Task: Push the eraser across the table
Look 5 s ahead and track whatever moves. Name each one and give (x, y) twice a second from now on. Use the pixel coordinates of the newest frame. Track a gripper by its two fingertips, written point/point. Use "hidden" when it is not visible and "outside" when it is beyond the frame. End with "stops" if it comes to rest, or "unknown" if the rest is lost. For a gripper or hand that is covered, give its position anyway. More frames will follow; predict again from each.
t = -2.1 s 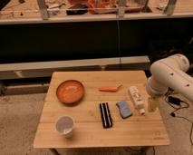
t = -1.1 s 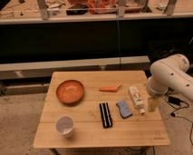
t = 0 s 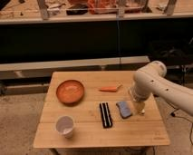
robot's right gripper: (135, 114)/(129, 93) (131, 115)/(124, 95) (128, 116)/(121, 97) (127, 117)/(120, 97) (127, 117)/(119, 98) (126, 118)/(118, 99) (126, 118)/(117, 99) (126, 119)/(116, 100) (126, 119)/(116, 101) stops

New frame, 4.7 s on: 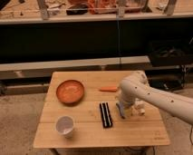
robot's right gripper: (125, 119)/(115, 101) (126, 120)/(115, 102) (126, 120)/(115, 103) (126, 121)/(114, 103) (126, 122)/(114, 104) (123, 119)/(116, 110) (119, 117)/(117, 113) (118, 116)/(117, 115) (118, 116)/(117, 115) (116, 117)/(115, 116) (113, 116)/(112, 115)

